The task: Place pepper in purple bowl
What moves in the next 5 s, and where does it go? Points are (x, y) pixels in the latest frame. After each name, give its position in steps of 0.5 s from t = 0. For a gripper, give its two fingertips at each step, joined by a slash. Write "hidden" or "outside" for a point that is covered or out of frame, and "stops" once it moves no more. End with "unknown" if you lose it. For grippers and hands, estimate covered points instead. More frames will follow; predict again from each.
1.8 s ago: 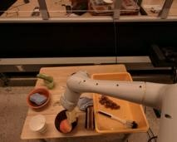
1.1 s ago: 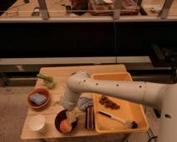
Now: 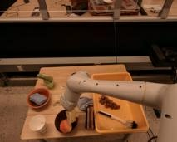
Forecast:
robot's right gripper: (67, 122)/(53, 106) (68, 120)/(56, 104) (71, 101)/(63, 84) (69, 90)/(66, 72) (68, 88)/(66, 70) (56, 78)/(56, 61) (48, 76)/(47, 61) (43, 79)/(42, 63) (41, 80)/(40, 66) (41, 82)/(41, 68) (41, 80)/(41, 71)

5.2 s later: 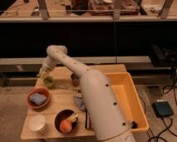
green pepper: (45, 78) (45, 78) (45, 78) (45, 77) (47, 76) (49, 75) (51, 77) (51, 80) (50, 86) (49, 97) (48, 107)
green cup: (49, 83) (49, 83) (49, 83) (49, 83) (51, 82) (53, 81) stops
robot's right gripper: (41, 79)/(41, 70) (40, 79)/(40, 71) (39, 79)/(39, 71) (38, 79)/(38, 74) (39, 78)/(39, 75) (41, 73)/(40, 70) (44, 74)/(43, 70) (43, 85)/(42, 80) (43, 87)/(41, 82) (38, 101)/(37, 96) (38, 111)/(36, 106)

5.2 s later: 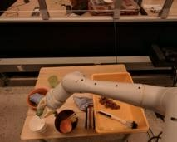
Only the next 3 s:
green pepper: (47, 112) (51, 112) (55, 112) (58, 112) (59, 112) (60, 112) (61, 112)
robot's right gripper: (39, 115)/(37, 109) (43, 117)/(41, 112) (47, 116)/(45, 111) (51, 115)/(49, 110) (51, 116)/(50, 111) (53, 120)/(50, 106) (55, 123)/(50, 102)

